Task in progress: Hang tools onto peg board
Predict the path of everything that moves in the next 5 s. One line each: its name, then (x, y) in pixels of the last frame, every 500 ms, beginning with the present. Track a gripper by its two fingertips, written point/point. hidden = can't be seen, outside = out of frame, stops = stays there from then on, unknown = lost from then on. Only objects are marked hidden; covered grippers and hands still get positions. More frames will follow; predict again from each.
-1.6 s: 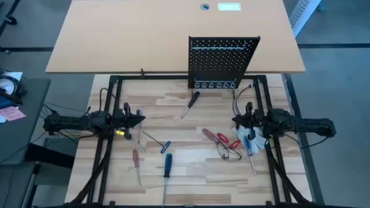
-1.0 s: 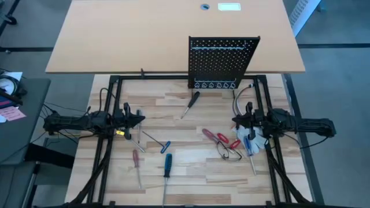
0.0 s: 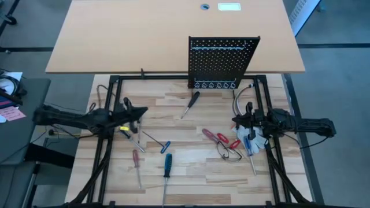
gray clear-handled screwdriver: (139, 125) (139, 125) (139, 125) (139, 125) (139, 125) (139, 122) (168, 93) (187, 79) (199, 73) (200, 73) (201, 76)
green-handled screwdriver: (131, 139) (131, 139) (131, 139) (131, 139) (131, 139) (127, 134) (126, 128) stops
robot's left gripper: (148, 108)/(148, 108) (164, 96)/(165, 97) (167, 100)/(171, 106) (135, 101)/(142, 107) (135, 114)/(142, 118) (142, 116)/(145, 118) (173, 90)/(175, 91) (190, 75)/(191, 78) (201, 70)/(202, 72) (201, 71)/(203, 73) (202, 74)/(204, 77)

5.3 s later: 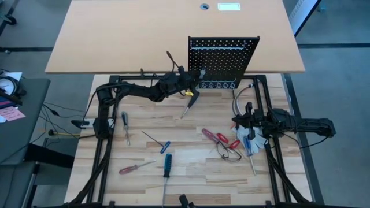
robot's left gripper: (202, 76)/(203, 78) (201, 77)/(203, 82) (196, 77)/(199, 82) (175, 79)/(177, 85) (158, 118)/(159, 123) (163, 126)/(164, 131) stops
robot's right gripper: (232, 119)/(232, 119) (232, 119)/(232, 119) (232, 119)/(232, 119) (232, 119)/(232, 119) (232, 119)/(232, 119) (232, 119)/(232, 119) (232, 119)/(232, 119) (233, 123)/(232, 120) (216, 132)/(217, 124) (207, 134)/(211, 128) (207, 134)/(211, 128)

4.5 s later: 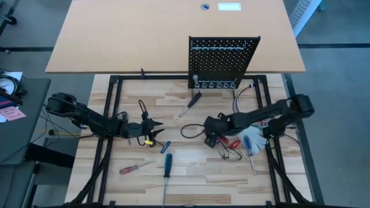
large red-handled nut driver: (217, 140) (218, 139) (219, 138) (211, 128) (200, 116) (202, 117) (205, 119) stops
robot's left gripper: (163, 124)/(165, 129) (163, 125)/(164, 129) (163, 125)/(164, 129) (163, 125)/(164, 129) (168, 125)/(169, 130) (187, 121)/(187, 128) (199, 123)/(199, 131) (201, 117)/(203, 125) (202, 118)/(203, 124) (206, 120)/(207, 125) (206, 121)/(207, 122)
robot's right gripper: (207, 134)/(211, 128) (207, 134)/(211, 128) (206, 135)/(210, 129) (200, 123)/(202, 120) (193, 113)/(195, 108) (200, 118)/(200, 112) (204, 123)/(205, 117) (205, 121)/(206, 114) stops

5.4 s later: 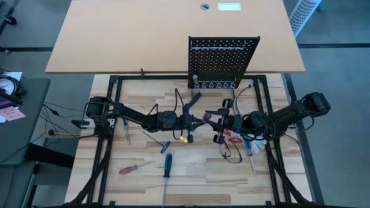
large red-handled nut driver: (206, 118) (205, 113) (201, 108) (193, 83) (193, 47) (195, 45) stops
robot's left gripper: (207, 123)/(207, 123) (207, 123)/(207, 123) (202, 116)/(202, 116) (197, 89)/(197, 89) (197, 60)/(197, 60) (201, 61)/(201, 61) (200, 61)/(200, 61) (198, 60)/(198, 60) (197, 60)/(198, 61) (193, 60)/(197, 65) (185, 61)/(189, 67)
robot's right gripper: (204, 116)/(205, 110) (203, 115)/(209, 102) (209, 111)/(218, 99) (203, 125)/(208, 114) (198, 134)/(203, 124) (198, 134)/(202, 123) (198, 134)/(202, 123) (198, 134)/(202, 123) (198, 134)/(202, 123) (198, 136)/(202, 125) (207, 137)/(210, 126)

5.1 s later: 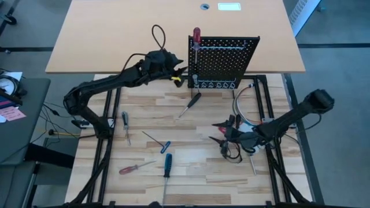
blue-handled nut driver: (250, 153) (250, 153) (250, 153) (250, 154) hidden hidden (211, 128) (213, 126) stops
robot's left gripper: (183, 62)/(187, 67) (178, 72)/(181, 78) (180, 92)/(182, 98) (179, 106)/(181, 112) (179, 106)/(181, 112) (185, 111)/(186, 117) (200, 125)/(200, 132) (203, 131)/(202, 138) (212, 134)/(212, 141) (210, 131)/(210, 138) (208, 128)/(208, 135)
robot's right gripper: (209, 136)/(212, 125) (221, 140)/(224, 129) (245, 145)/(255, 139) (243, 146)/(250, 142) (241, 144)/(245, 142) (229, 134)/(231, 131) (207, 127)/(209, 123) (213, 122)/(214, 118) stops

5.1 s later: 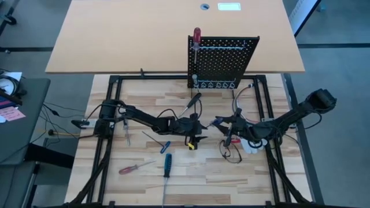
blue-handled nut driver: (214, 123) (214, 122) (214, 121) (213, 124) (213, 124) (213, 123) (215, 116) (215, 89) (209, 56) (202, 43) (203, 44)
robot's left gripper: (208, 128)/(208, 135) (210, 126)/(211, 133) (207, 122)/(208, 129) (197, 119)/(197, 127) (203, 124)/(204, 131) (203, 126)/(203, 127) (205, 125)/(205, 125) (211, 95)/(211, 95) (207, 63)/(207, 63) (203, 57)/(203, 57) (204, 58)/(204, 58)
robot's right gripper: (214, 124)/(216, 119) (214, 124)/(216, 119) (214, 123)/(216, 119) (214, 125)/(215, 121) (214, 125)/(216, 120) (214, 124)/(215, 120) (225, 124)/(230, 115) stops

